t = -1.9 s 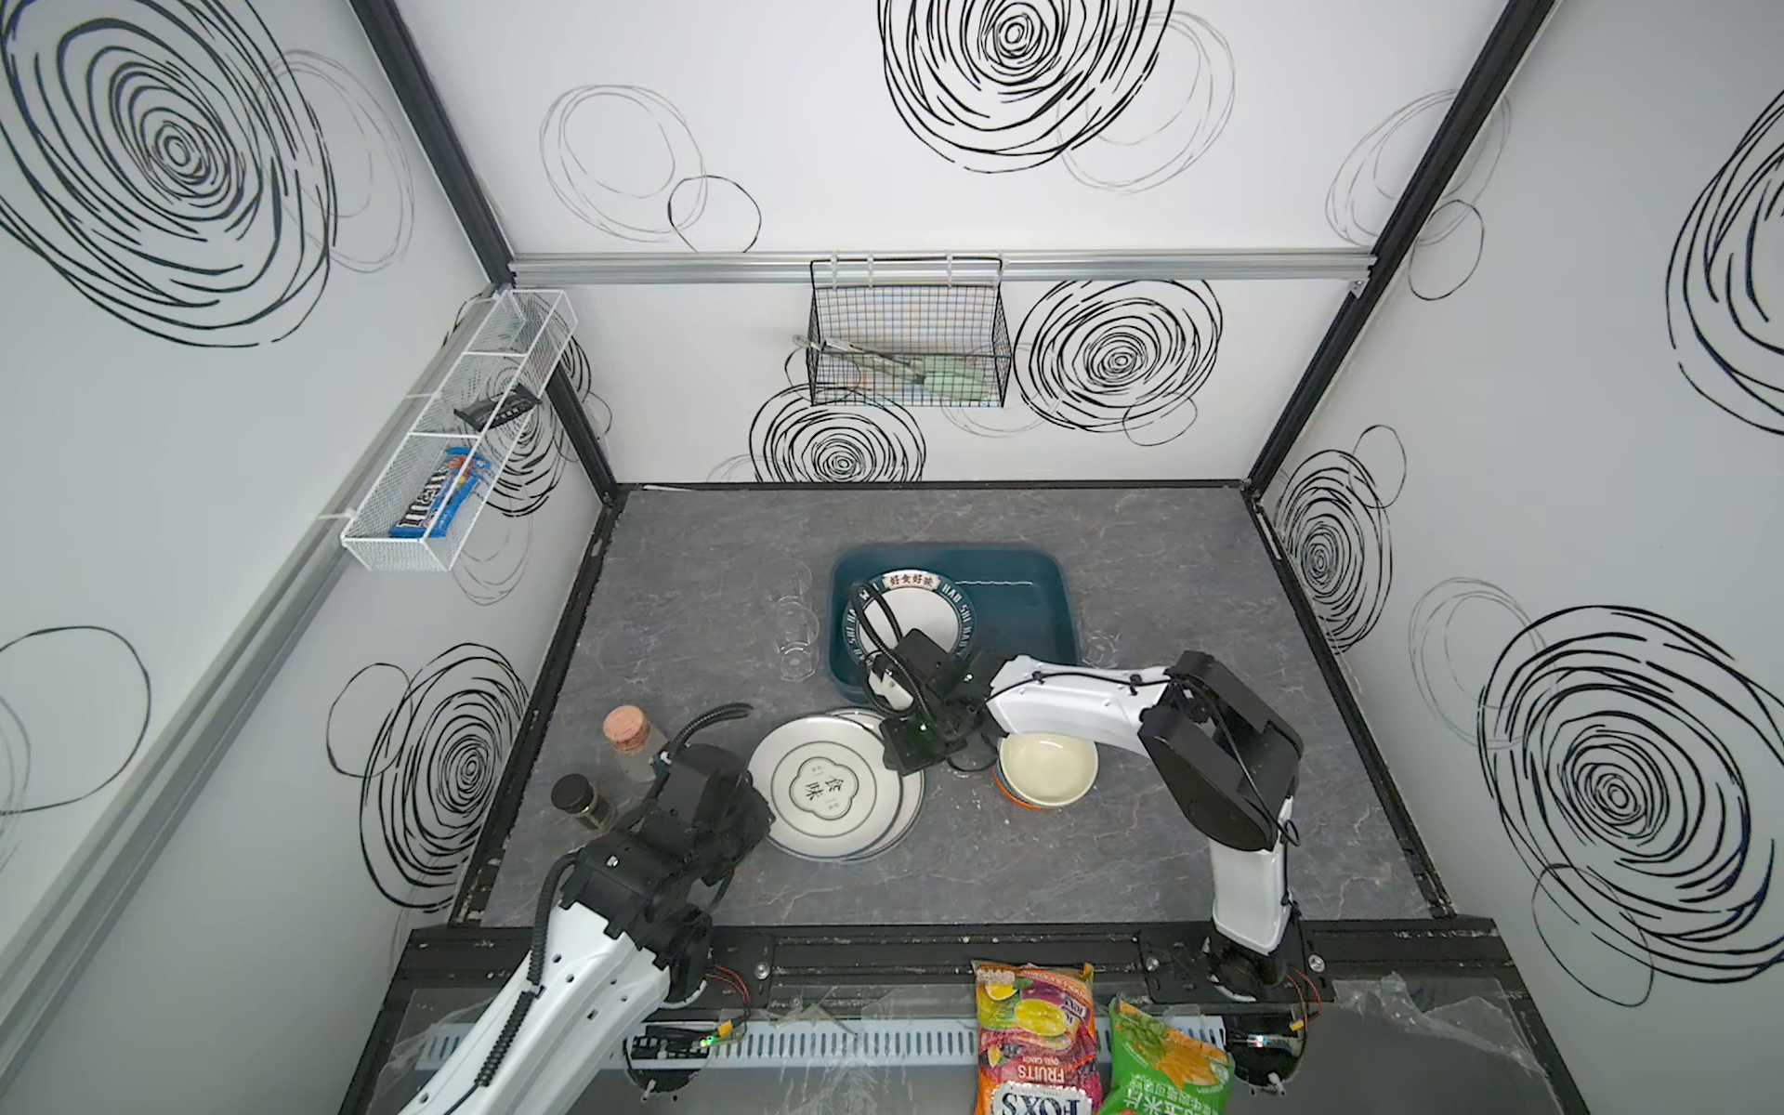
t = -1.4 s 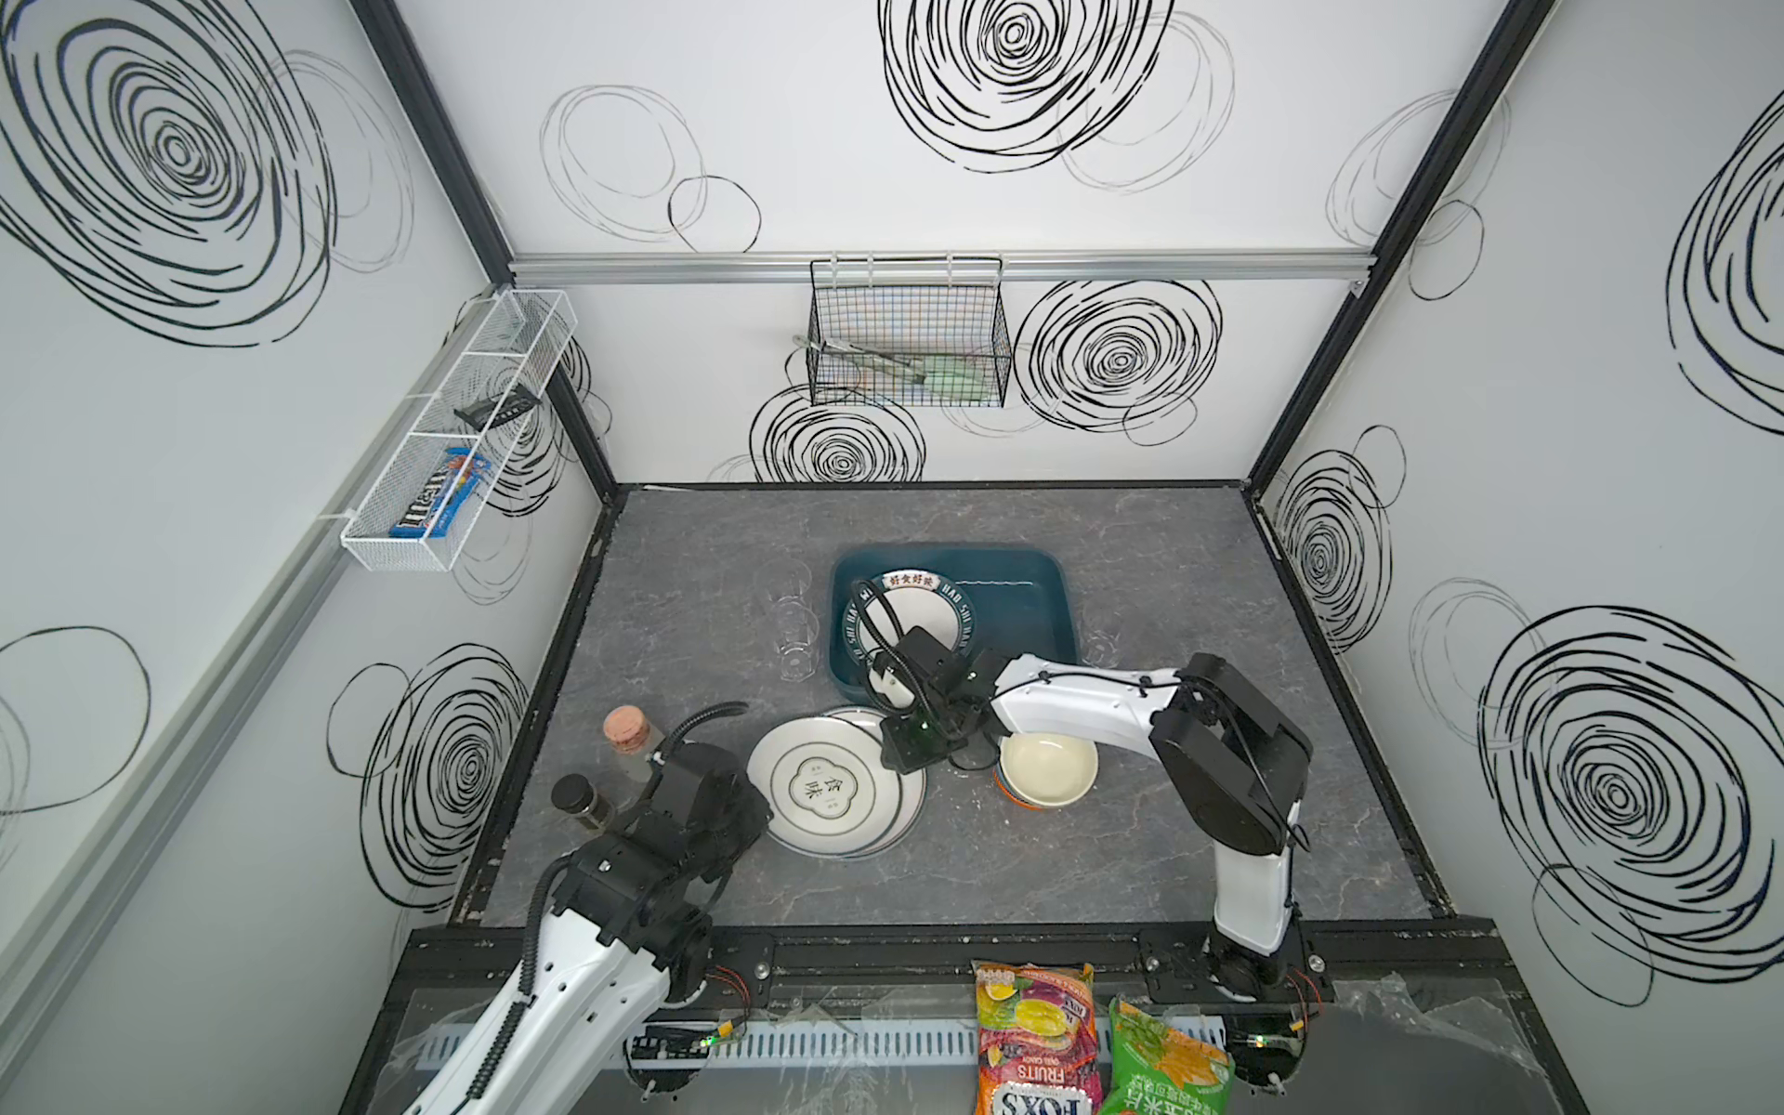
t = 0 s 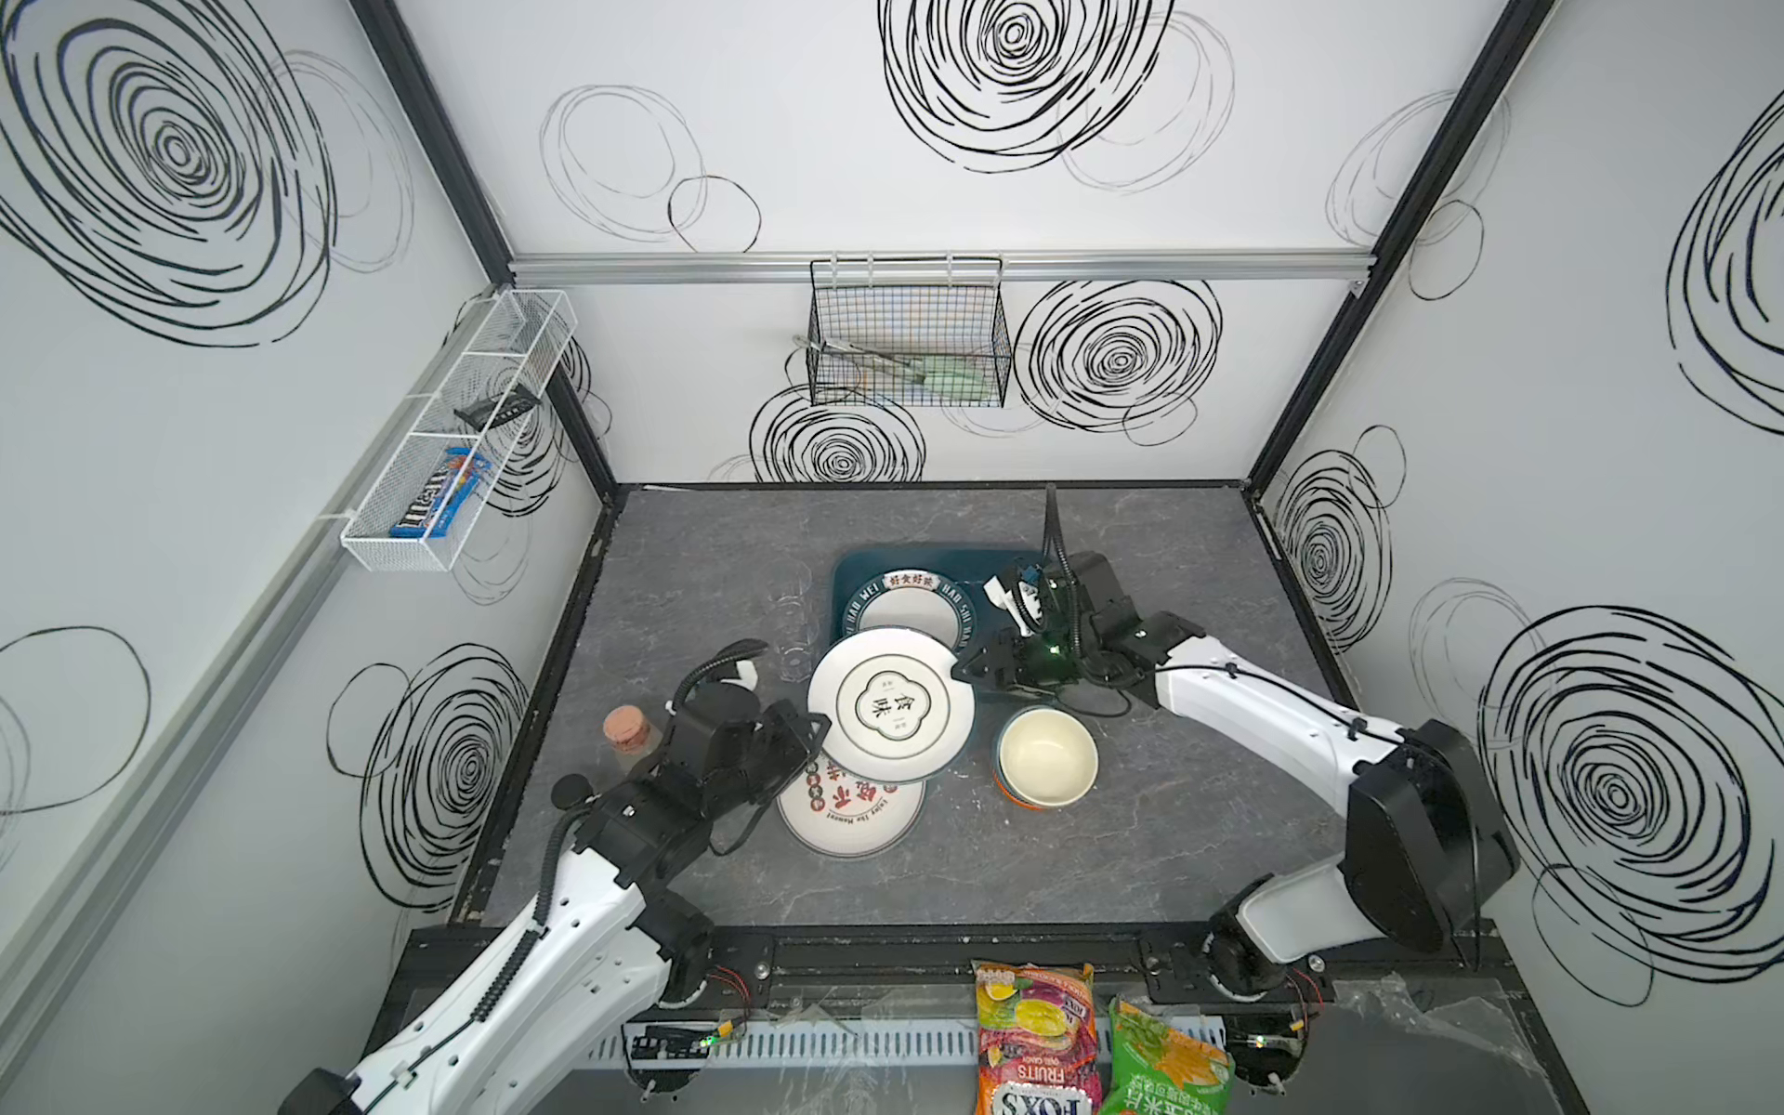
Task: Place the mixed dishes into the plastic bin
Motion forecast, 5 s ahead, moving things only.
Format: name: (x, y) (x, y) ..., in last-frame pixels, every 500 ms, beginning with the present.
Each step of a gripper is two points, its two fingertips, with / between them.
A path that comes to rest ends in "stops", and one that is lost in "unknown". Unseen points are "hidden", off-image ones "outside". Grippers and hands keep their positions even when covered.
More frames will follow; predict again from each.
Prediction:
white plate with dark emblem: (892, 702) (913, 686) (937, 663) (951, 635) (942, 620) (929, 617) (924, 619) stops
left gripper: (828, 719)/(820, 739) (846, 702)/(836, 722) (844, 696)/(832, 720) (820, 718)/(807, 746) (810, 735)/(799, 763) (808, 741)/(797, 767) (808, 746)/(797, 771) stops
right gripper: (951, 669)/(962, 680) (966, 658)/(977, 669) (990, 638)/(1000, 650) (1004, 616)/(1012, 627) (992, 603)/(1001, 614) (979, 599)/(988, 610) (973, 599)/(981, 610) stops

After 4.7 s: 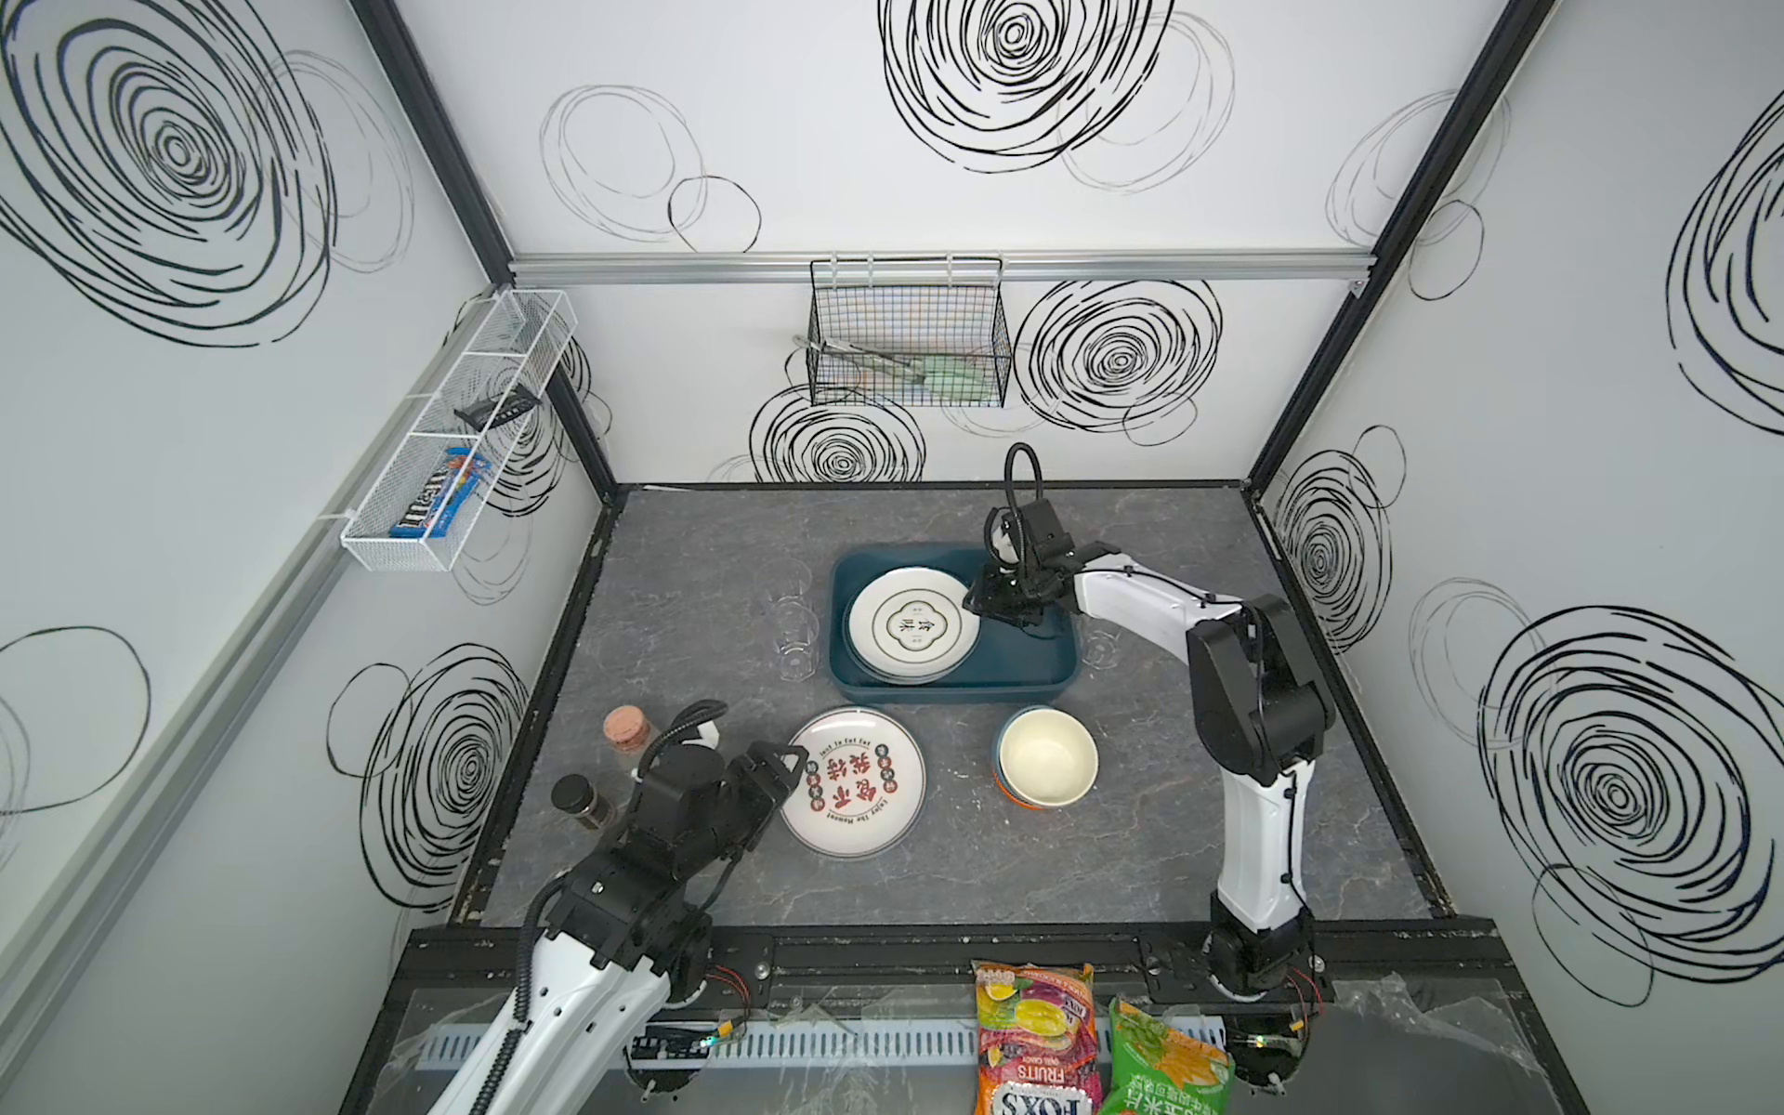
left gripper: (806, 753)/(797, 775) (803, 760)/(795, 782) (798, 771)/(792, 791) (797, 782)/(792, 799) (797, 785)/(790, 803) (797, 786)/(789, 806) (795, 793)/(787, 810) (800, 794)/(789, 811) (802, 794)/(791, 811) (794, 790)/(785, 807) (794, 774)/(786, 793)
right gripper: (962, 602)/(970, 613) (962, 597)/(972, 611) (969, 606)/(983, 625) (951, 671)/(972, 690) (925, 713)/(943, 730) (906, 741)/(920, 755) (904, 737)/(918, 751) (903, 733)/(917, 747) (910, 720)/(927, 737) (924, 694)/(945, 715) (936, 671)/(961, 693)

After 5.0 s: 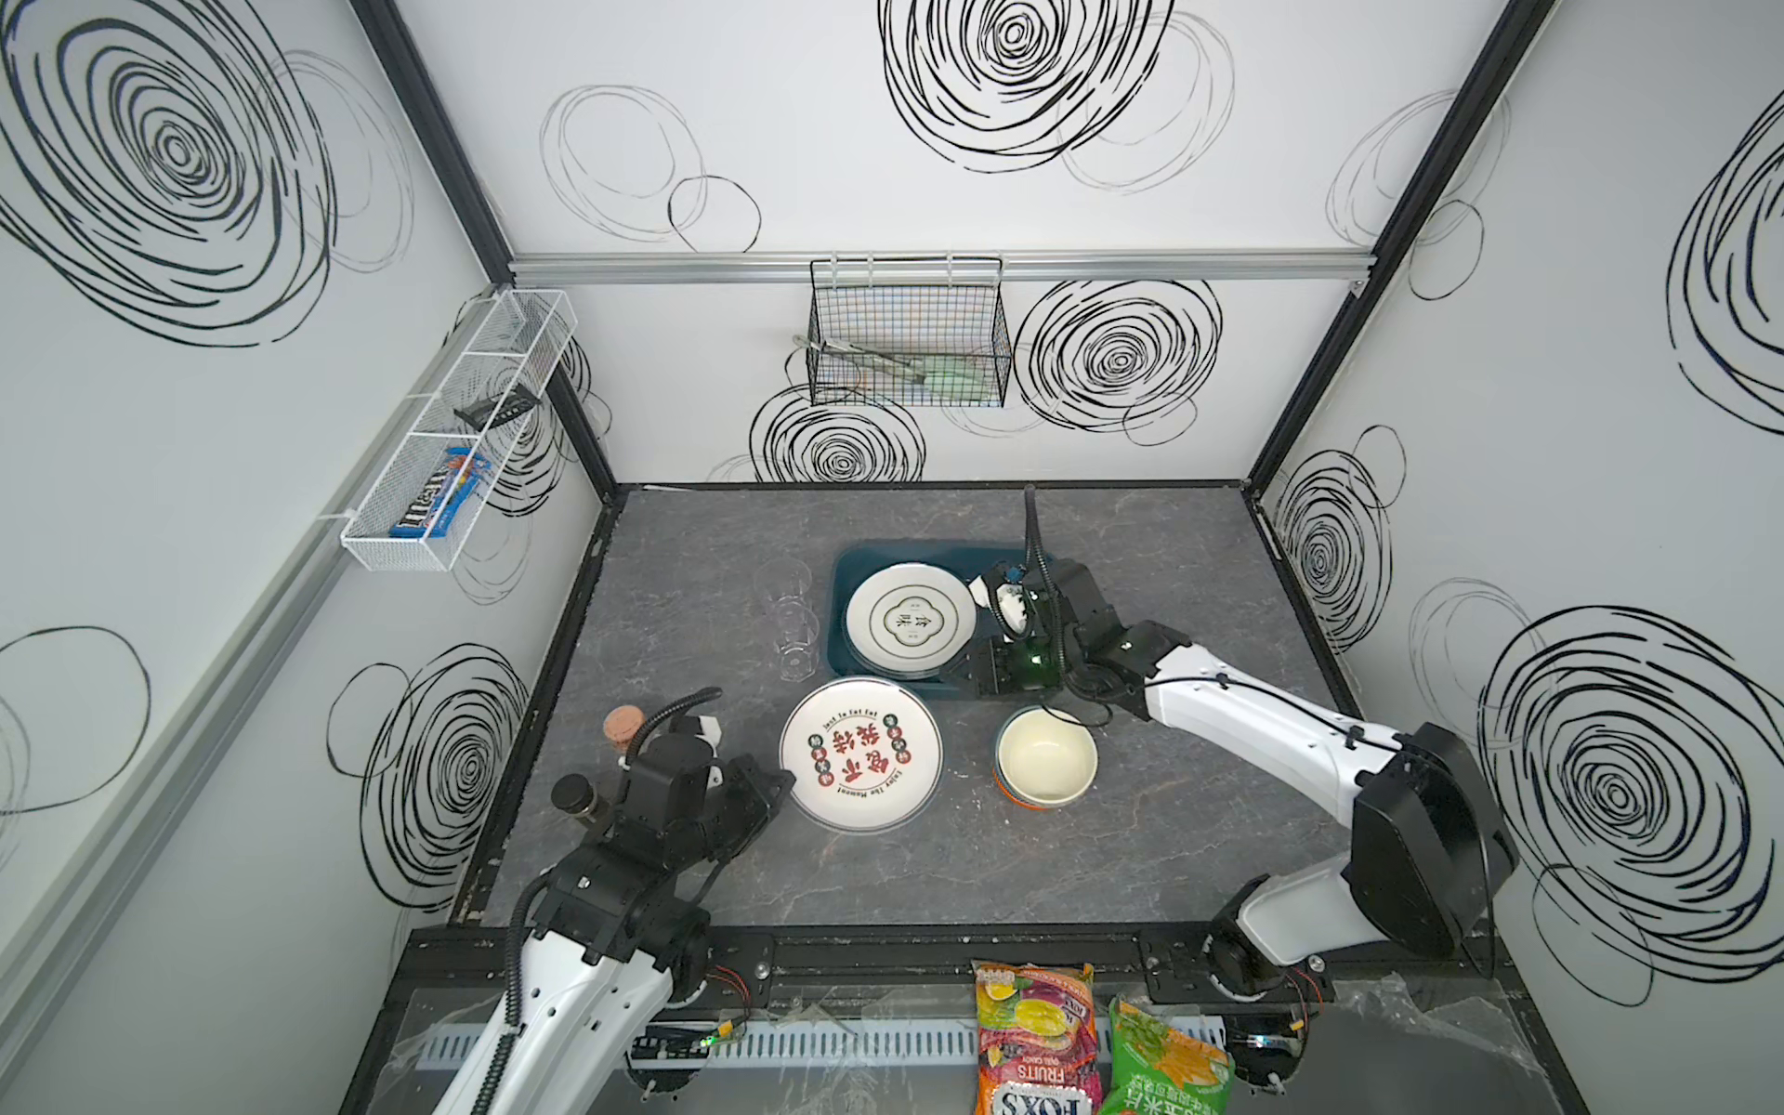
white plate with red characters: (859, 755) (876, 716) (893, 697) (911, 683) (934, 653) (944, 622) (941, 609) (935, 606) (929, 609) stops
left gripper: (794, 772)/(786, 792) (810, 737)/(802, 754) (824, 719)/(816, 736) (837, 699)/(820, 731) (830, 696)/(811, 735) (823, 710)/(802, 749) (822, 718)/(797, 759) stops
right gripper: (937, 669)/(962, 691) (943, 671)/(960, 685) (949, 666)/(963, 677) (966, 652)/(980, 666) (990, 629)/(1002, 641) (997, 604)/(1008, 615) (993, 593)/(1005, 604) (985, 591)/(996, 602) (977, 592)/(988, 603) stops

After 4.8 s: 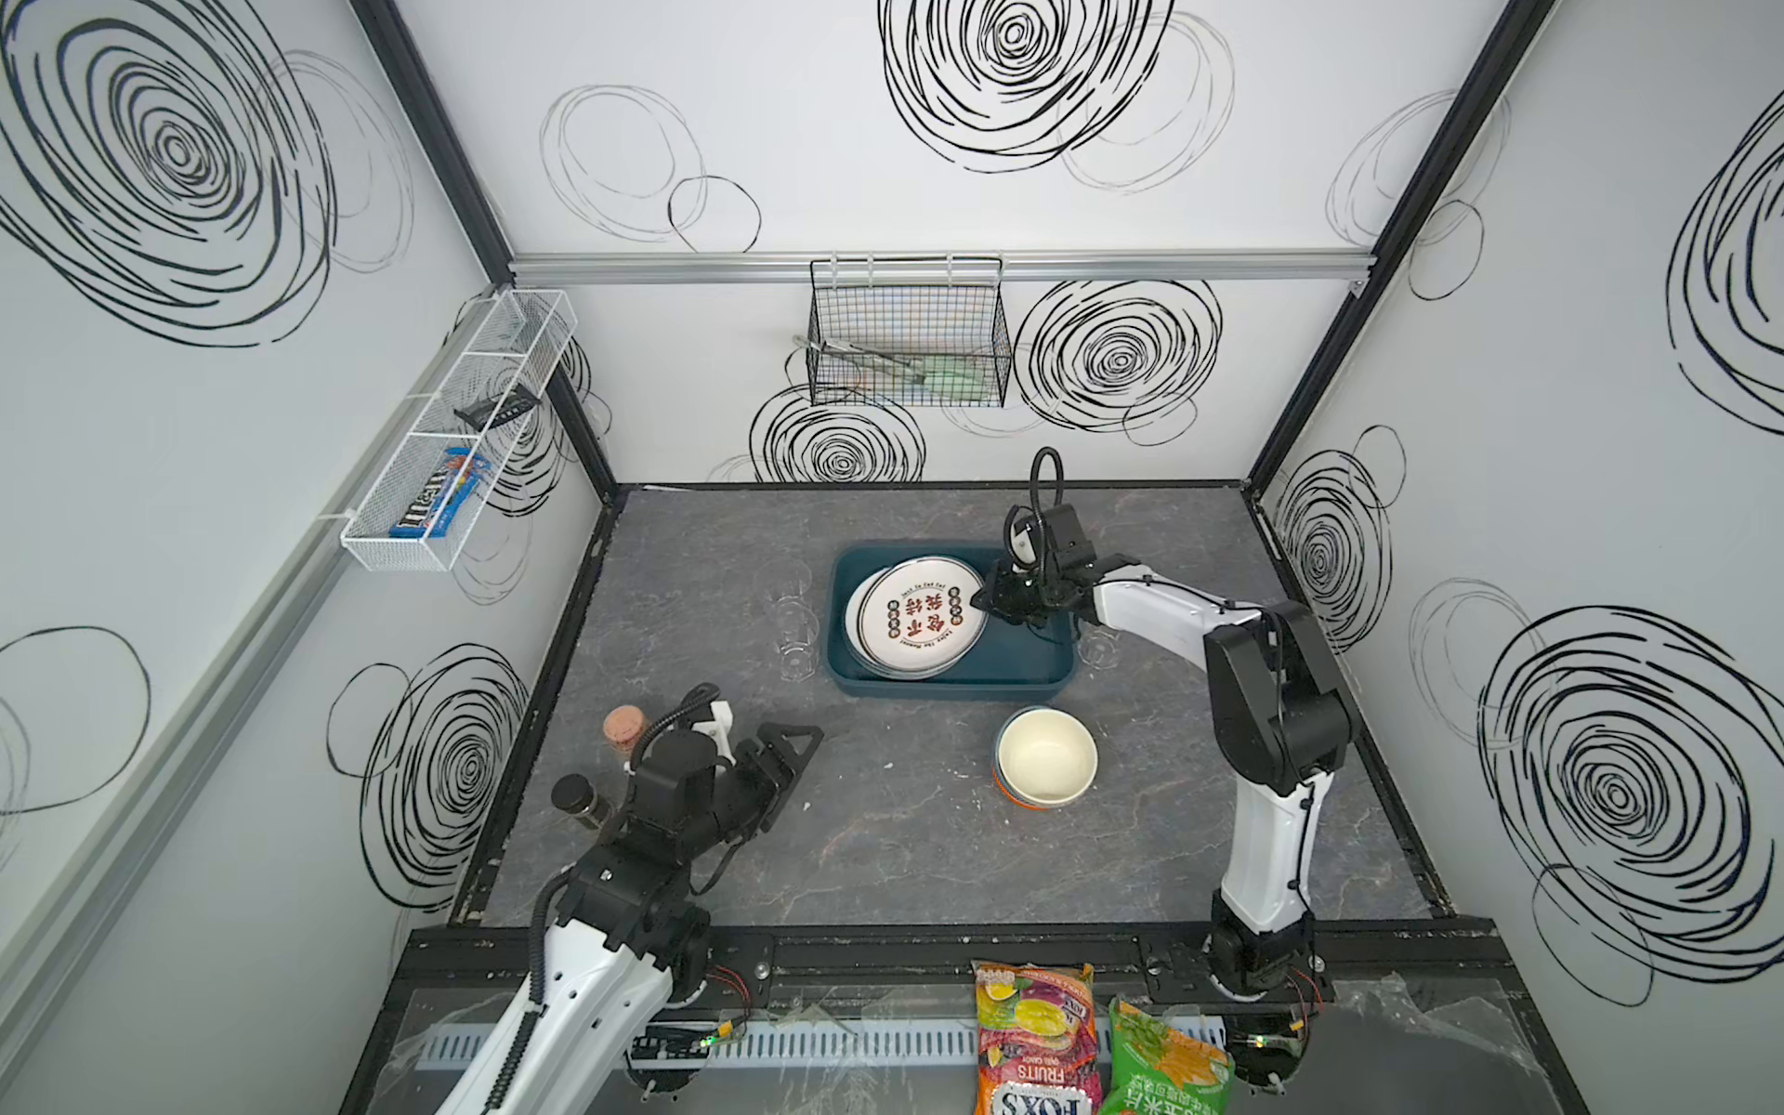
left gripper: (822, 728)/(797, 769) (822, 730)/(797, 772) (821, 732)/(795, 774) (820, 733)/(794, 775) (824, 731)/(799, 771) (847, 730)/(824, 765) (904, 735)/(886, 768) (939, 747)/(926, 783) (967, 761)/(959, 800) stops
right gripper: (970, 597)/(981, 608) (964, 597)/(976, 608) (961, 600)/(972, 611) (960, 602)/(972, 615) (972, 589)/(988, 610) (1000, 608)/(1019, 632) (1058, 642)/(1070, 670) (1072, 687)/(1085, 708) (1073, 733)/(1090, 747) (1075, 745)/(1092, 757) (1083, 747)/(1099, 756)

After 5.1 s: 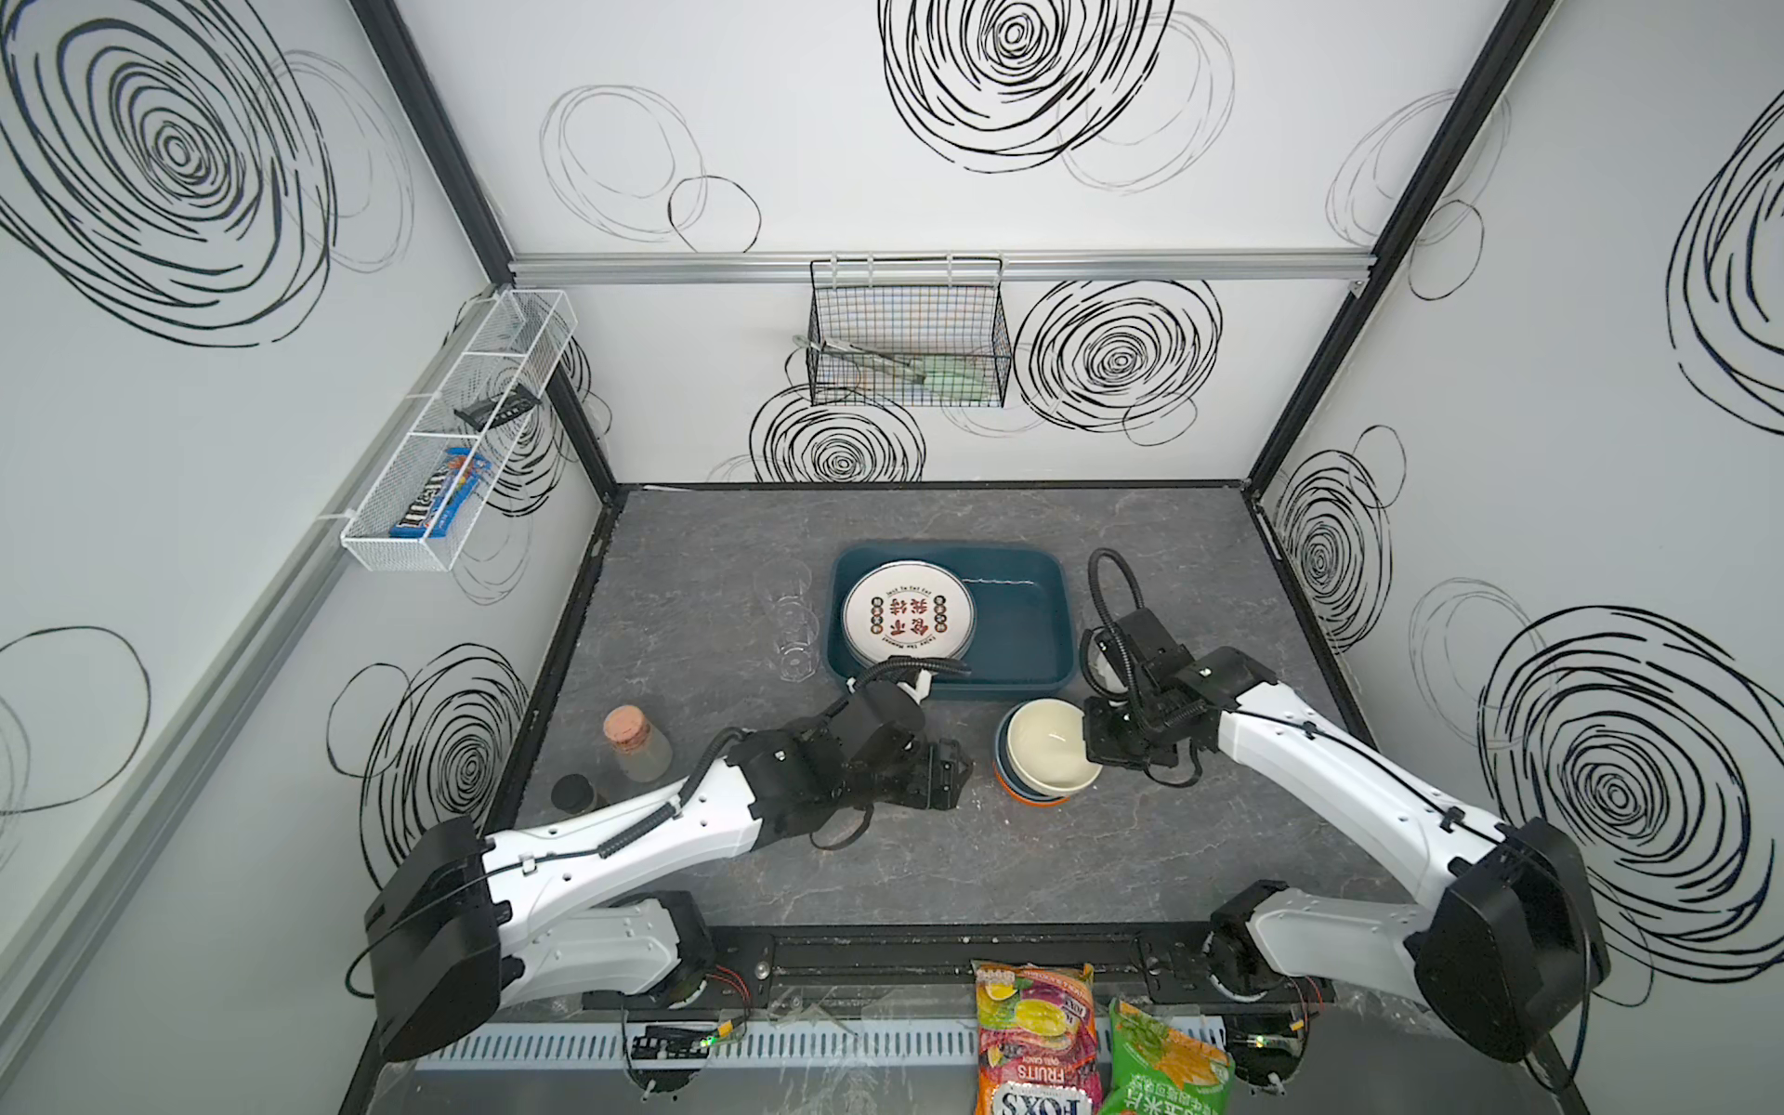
cream bowl: (1054, 747) (1056, 728) (1047, 685) (1036, 646) (1023, 603) (1016, 578) (1012, 571) (1012, 584) stops
left gripper: (970, 761)/(959, 800) (970, 759)/(959, 798) (966, 729)/(952, 773) (953, 691)/(939, 733) (948, 681)/(937, 723) (947, 681)/(936, 723) (944, 687)/(933, 729) (941, 695)/(930, 734) stops
right gripper: (1084, 747)/(1101, 755) (1087, 731)/(1103, 739) (1078, 690)/(1095, 698) (1065, 647)/(1082, 655) (1046, 600)/(1063, 609) (1035, 575)/(1052, 584) (1028, 571)/(1045, 579) (1026, 581)/(1043, 589) (1026, 584)/(1044, 592) (1029, 575)/(1049, 586) (1031, 566)/(1054, 580)

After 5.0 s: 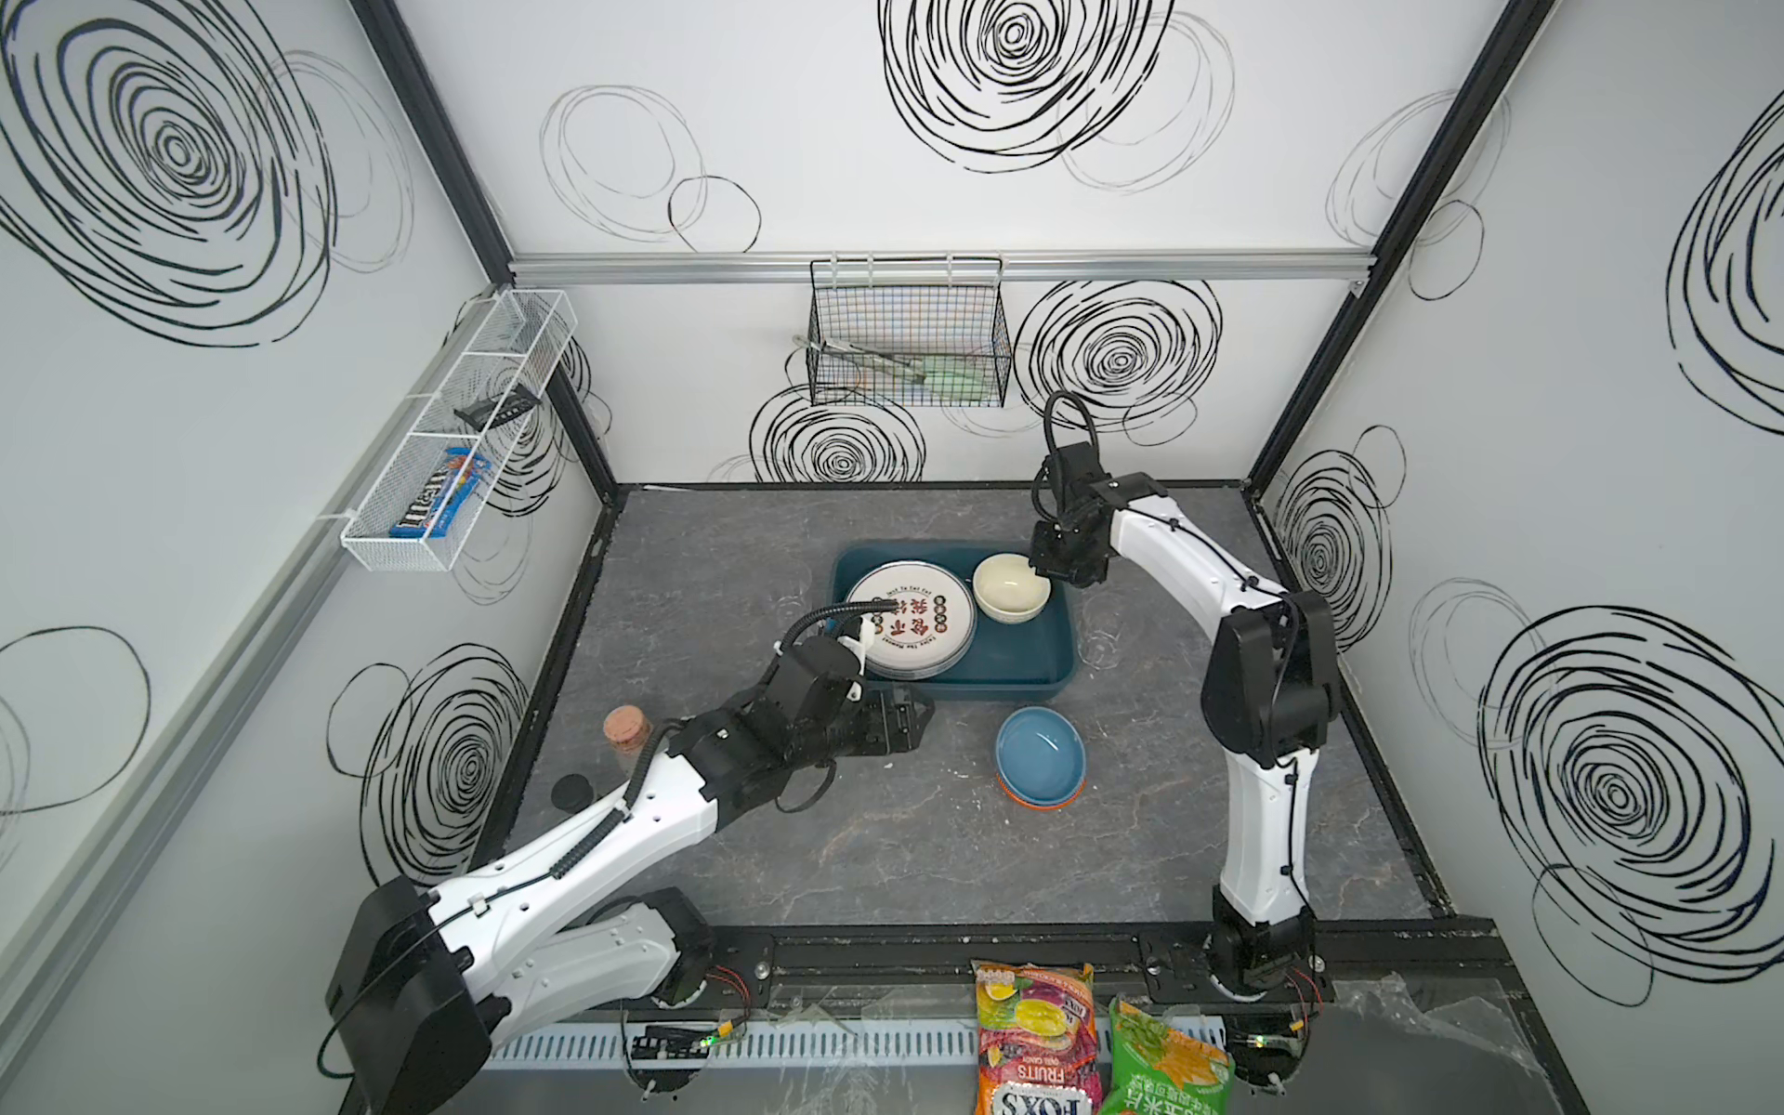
blue bowl: (1040, 755) (1040, 755) (1040, 755) (1040, 755) (1040, 755) (1040, 755) (1043, 764) (1045, 758) (1026, 722) (992, 714) (958, 706)
left gripper: (934, 705)/(920, 744) (931, 710)/(920, 749) (960, 737)/(946, 773) (1001, 749)/(987, 785) (1023, 733)/(1003, 772) (1029, 736)/(1006, 761) (1026, 741)/(1003, 761) (1029, 736)/(1006, 755) (1003, 711)/(984, 728) (968, 706)/(950, 720) (933, 702)/(916, 712)
right gripper: (1031, 566)/(1054, 580) (1055, 589)/(1069, 611) (1069, 664)/(1089, 689) (1078, 711)/(1103, 738) (1084, 755)/(1112, 780) (1087, 764)/(1115, 789) (1087, 764)/(1115, 789) (1087, 761)/(1115, 786) (1073, 733)/(1101, 761) (1029, 715)/(1052, 741) (985, 697)/(1004, 720)

